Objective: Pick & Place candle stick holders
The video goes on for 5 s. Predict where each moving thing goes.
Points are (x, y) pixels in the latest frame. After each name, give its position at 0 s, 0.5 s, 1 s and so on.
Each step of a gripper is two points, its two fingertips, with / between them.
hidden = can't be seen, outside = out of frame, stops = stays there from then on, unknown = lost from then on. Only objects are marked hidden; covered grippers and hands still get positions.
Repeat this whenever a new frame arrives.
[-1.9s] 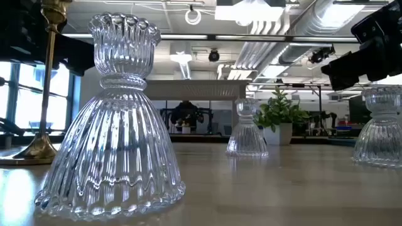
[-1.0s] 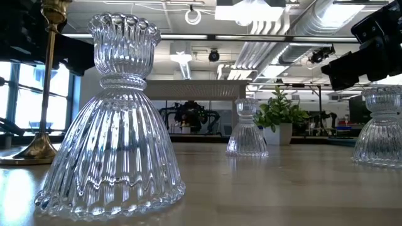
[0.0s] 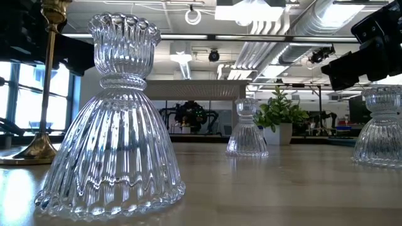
robot's left gripper: (106, 59)/(93, 50) (106, 59)/(93, 50) (106, 59)/(93, 51) (106, 58)/(93, 50) (106, 59)/(93, 50) (106, 60)/(94, 50) (106, 60)/(95, 50) (107, 61)/(95, 50) (109, 61)/(102, 51) stops
robot's right gripper: (328, 68)/(322, 72) (328, 68)/(322, 72) (328, 68)/(322, 72) (327, 69)/(321, 72) (327, 62)/(321, 66) (318, 55)/(310, 64) (327, 20)/(308, 37) (301, 25)/(287, 38) (272, 43)/(263, 57) (258, 87)/(252, 91) (257, 100)/(249, 105)

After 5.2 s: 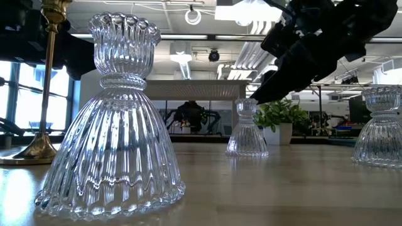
ribbed glass candle holder: (247, 128) (247, 128) (247, 128) (247, 128) (241, 117) (234, 107) (225, 84) (202, 16) (215, 46) (220, 72) (221, 73)
robot's left gripper: (109, 61)/(102, 51) (109, 61)/(102, 51) (109, 61)/(102, 51) (109, 62)/(102, 51) (109, 61)/(101, 51) (108, 61)/(99, 50) (107, 61)/(95, 49) (105, 60)/(92, 47) stops
robot's right gripper: (252, 98)/(244, 105) (251, 99)/(242, 106) (247, 104)/(239, 111) (240, 118)/(232, 122) (231, 118)/(227, 119) (232, 119)/(228, 120) (205, 68)/(202, 72) (189, 7)/(191, 10) (205, 41)/(208, 44) (211, 66)/(215, 68) (215, 69)/(219, 71)

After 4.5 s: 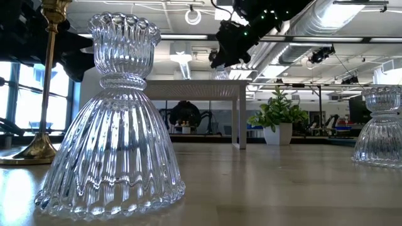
robot's right gripper: (211, 66)/(215, 68) (215, 69)/(219, 71) (213, 73)/(216, 75) (211, 77)/(214, 79) (204, 74)/(213, 78) (212, 43)/(221, 47) outside/(250, 1) outside outside outside outside

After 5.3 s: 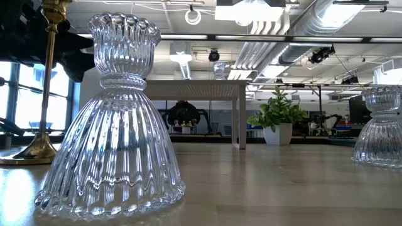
tall brass candlestick: hidden hidden hidden hidden hidden hidden hidden hidden hidden (315, 70) (267, 55)
robot's left gripper: (105, 60)/(91, 46) (105, 60)/(91, 46) (105, 60)/(91, 46) (105, 60)/(91, 46) (105, 60)/(91, 46) (105, 60)/(91, 46) (105, 60)/(91, 46) (104, 59)/(90, 45) (93, 15)/outside (111, 2)/outside (155, 7)/outside
robot's right gripper: outside outside outside outside outside outside outside outside outside outside/(347, 9) (274, 12)/(271, 22)

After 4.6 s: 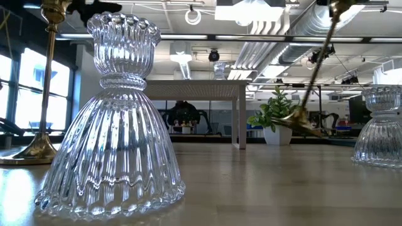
tall brass candlestick: (315, 70) (254, 52) (193, 33) (190, 28) (188, 25) (188, 27) (187, 30) (174, 11) hidden (133, 6) (137, 28)
robot's left gripper: (120, 2)/outside (160, 10)/outside (189, 8)/outside (200, 35)/(193, 23) (195, 37)/(193, 35) (194, 39)/(194, 39) (191, 43)/(191, 43) (182, 21)/(182, 21) outside outside (147, 29)/(147, 29)
robot's right gripper: (335, 3)/(331, 16) (262, 9)/(259, 19) outside/(227, 1) outside outside outside outside outside outside outside outside

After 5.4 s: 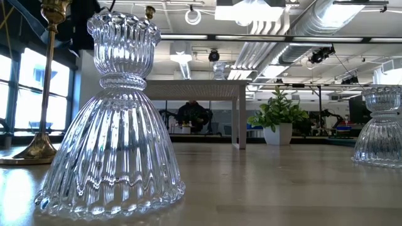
tall brass candlestick: (144, 40) (148, 44) (149, 45) (151, 46) (151, 49) (152, 52) (153, 54) (153, 57) (154, 59) (156, 62) (158, 65)
robot's left gripper: (156, 37)/(156, 37) (162, 43)/(162, 43) (163, 40)/(163, 40) (164, 42)/(164, 42) (164, 44)/(164, 44) (166, 48)/(166, 48) (163, 51)/(163, 51) (164, 51)/(164, 51) (165, 58)/(165, 58) (167, 58)/(167, 58) (170, 65)/(170, 65)
robot's right gripper: outside outside outside outside outside outside (255, 1)/(256, 1) (255, 1)/(255, 2) (254, 2)/(254, 3) outside/(252, 0) outside/(252, 0)

